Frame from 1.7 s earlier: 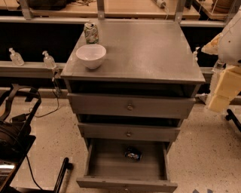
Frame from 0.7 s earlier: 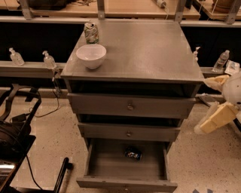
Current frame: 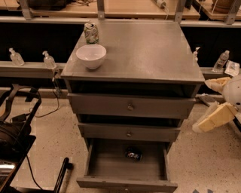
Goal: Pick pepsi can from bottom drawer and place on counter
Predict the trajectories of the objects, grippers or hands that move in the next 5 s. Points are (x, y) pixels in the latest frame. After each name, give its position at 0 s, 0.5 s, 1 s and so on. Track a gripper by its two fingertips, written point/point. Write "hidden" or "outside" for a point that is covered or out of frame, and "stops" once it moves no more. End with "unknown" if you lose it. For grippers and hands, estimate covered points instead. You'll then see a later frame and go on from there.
robot gripper with yellow fingers: (205, 82)/(194, 129) (195, 106)/(181, 146) (189, 118)/(173, 156) (184, 124)/(167, 162) (180, 130)/(160, 168) (175, 130)/(157, 168) (169, 130)/(153, 168) (162, 133)/(146, 171) (159, 136)/(144, 173) (157, 140)/(143, 176) (157, 142)/(141, 178)

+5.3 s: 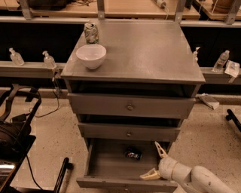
robot gripper with yellow fingers: (156, 142)/(140, 177) (153, 143)/(136, 174) (151, 144)/(134, 173) (149, 146)/(132, 174) (146, 148)/(129, 174) (146, 147)/(129, 173) (145, 146)/(129, 170) (144, 146)/(128, 170) (143, 146)/(128, 169) (140, 147)/(128, 166) (137, 149)/(130, 161)

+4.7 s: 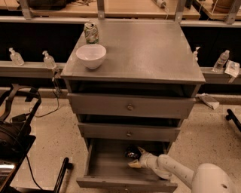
blue Pepsi can: (133, 153) (133, 154) (132, 155) (131, 156) (130, 157) (131, 157) (132, 154) (134, 150) (137, 145) (139, 138) (140, 130)
robot gripper with yellow fingers: (138, 147)/(128, 164) (137, 150)/(130, 160) (136, 152)/(131, 160) (135, 152)/(130, 162) (134, 153)/(130, 162) (134, 153)/(130, 163) (137, 150)/(133, 160) (139, 146)/(136, 157) (142, 140)/(139, 152) (145, 133)/(142, 146) (146, 124)/(144, 137)

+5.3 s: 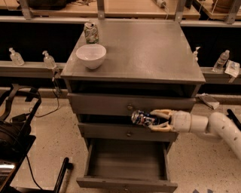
blue Pepsi can: (145, 119) (151, 112) (157, 102) (162, 91) (164, 82) (163, 75) (161, 70) (157, 68) (155, 65) (153, 63) (151, 61)
robot gripper with yellow fingers: (151, 113)/(149, 126) (156, 105)/(155, 119) (162, 94)/(162, 110) (166, 83)/(167, 99) (169, 73)/(169, 90) (167, 65)/(168, 82) (165, 61)/(166, 78) (161, 58)/(161, 74) (159, 56)/(158, 71) (156, 53)/(156, 68) (154, 51)/(154, 66)

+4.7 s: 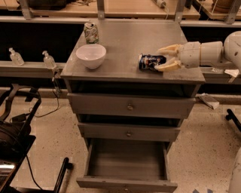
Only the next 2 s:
robot gripper with yellow fingers: (156, 52)/(155, 67) (154, 50)/(153, 65) (156, 47)/(155, 66) (160, 44)/(158, 68) (163, 41)/(161, 69)

